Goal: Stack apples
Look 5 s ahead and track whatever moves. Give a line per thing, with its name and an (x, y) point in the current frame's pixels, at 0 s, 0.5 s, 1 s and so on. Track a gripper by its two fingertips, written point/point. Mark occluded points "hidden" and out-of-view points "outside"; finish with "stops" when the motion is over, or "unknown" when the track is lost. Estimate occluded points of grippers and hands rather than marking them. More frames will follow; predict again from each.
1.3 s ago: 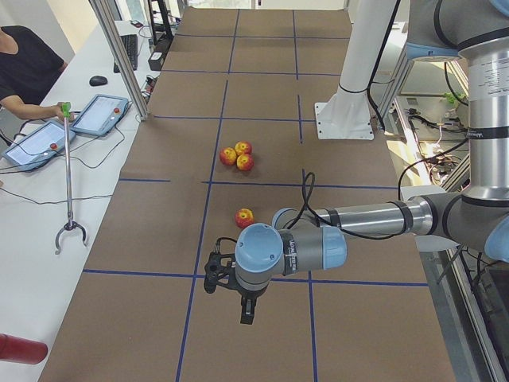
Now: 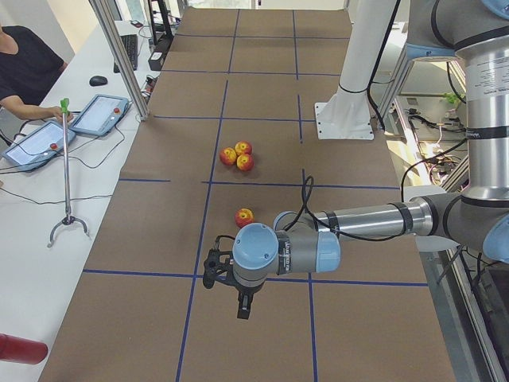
red-yellow apple: (244, 218) (244, 218) (244, 218) (244, 218) (244, 216) (244, 213) (242, 196) (238, 152) (237, 145) stops
black robot gripper: (243, 318)/(245, 302) (242, 286)/(244, 272) (241, 255)/(243, 242) (241, 225)/(242, 212) (243, 224)/(243, 211) (244, 222)/(244, 209) (244, 205)/(244, 193) (241, 160)/(240, 151) (240, 153)/(238, 143) stops

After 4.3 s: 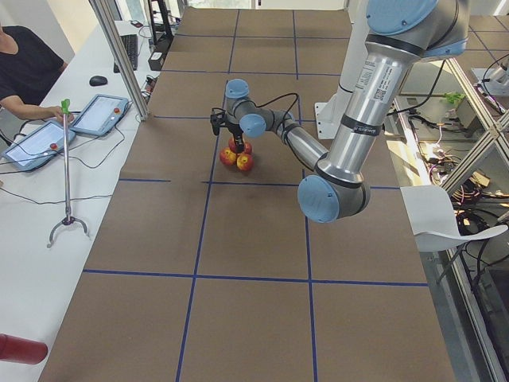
black robot gripper: (239, 152)/(238, 142) (240, 153)/(239, 143) (241, 154)/(240, 144) (240, 153)/(239, 144) (236, 150)/(235, 140) (226, 169)/(227, 159) (210, 209)/(214, 197) (195, 249)/(201, 235) (216, 285)/(221, 272) (233, 312)/(237, 299) (237, 324)/(240, 310)

